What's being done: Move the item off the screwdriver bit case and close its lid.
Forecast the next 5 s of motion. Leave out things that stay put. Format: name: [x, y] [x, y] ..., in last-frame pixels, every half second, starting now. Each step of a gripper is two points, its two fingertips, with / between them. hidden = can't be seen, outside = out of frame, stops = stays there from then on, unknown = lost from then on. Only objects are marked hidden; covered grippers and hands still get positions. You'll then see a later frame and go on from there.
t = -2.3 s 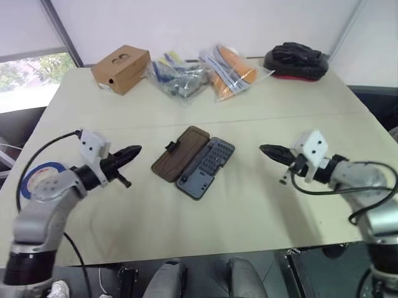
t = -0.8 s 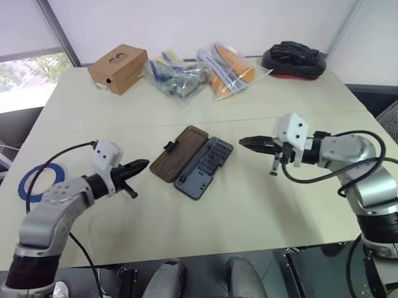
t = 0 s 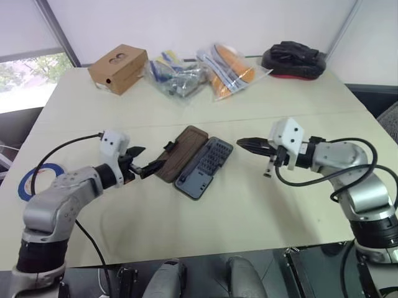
screwdriver bit case with brown lid: [192, 162] [192, 162] [193, 162] [194, 164] [203, 173] [219, 181] [221, 183] [223, 186] [223, 186] [220, 186] [215, 186]
left gripper: [146, 148]/[166, 160] [149, 158]/[169, 163] [158, 157]/[166, 159] [165, 155]/[167, 155] [178, 152]/[180, 152] [195, 155]/[197, 156] [198, 156]/[200, 157] [199, 158]/[201, 159] [200, 158]/[202, 161] [192, 142]/[199, 153] [173, 135]/[187, 152]
right gripper: [236, 141]/[236, 143] [234, 140]/[234, 142] [234, 139]/[234, 141] [234, 137]/[234, 138] [234, 133]/[234, 135] [235, 133]/[235, 135] [235, 133]/[235, 135] [235, 133]/[235, 135] [234, 133]/[234, 135] [233, 134]/[233, 136] [231, 137]/[231, 138]

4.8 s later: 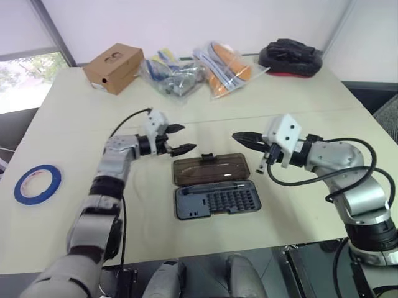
left gripper: [185, 127]/[197, 145] [173, 143]/[188, 162] [173, 151]/[188, 171] [177, 154]/[187, 168] [187, 177]/[189, 182] [195, 203]/[195, 205] [200, 203]/[200, 205] [200, 203]/[200, 205] [201, 202]/[201, 204] [201, 201]/[201, 203] [200, 197]/[200, 199]
right gripper: [232, 135]/[233, 137] [230, 139]/[230, 141] [229, 141]/[229, 143] [229, 141]/[229, 143] [231, 139]/[232, 141] [235, 142]/[236, 144] [235, 146]/[235, 148] [228, 140]/[227, 152] [225, 140]/[222, 160] [223, 148]/[221, 157] [222, 151]/[222, 154]

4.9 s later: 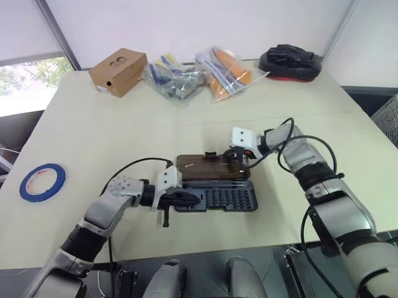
screwdriver bit case with brown lid: [215, 183] [211, 178] [211, 178] [211, 178] [212, 180] [214, 185] [215, 192] stops
left gripper: [200, 200]/[200, 202] [199, 184]/[199, 186] [179, 126]/[179, 128] [178, 145]/[178, 146] [184, 150]/[185, 152] [192, 165]/[192, 167] [197, 189]/[197, 191] [205, 184]/[205, 186] [211, 176]/[211, 178] [218, 172]/[218, 174] [218, 174]/[218, 176]
right gripper: [223, 153]/[223, 156] [221, 143]/[221, 146] [220, 143]/[220, 146] [221, 140]/[221, 149] [226, 125]/[225, 158] [241, 113]/[237, 150] [236, 134]/[233, 169] [224, 174]/[224, 203] [218, 195]/[218, 209] [213, 210]/[213, 213] [211, 210]/[211, 212]

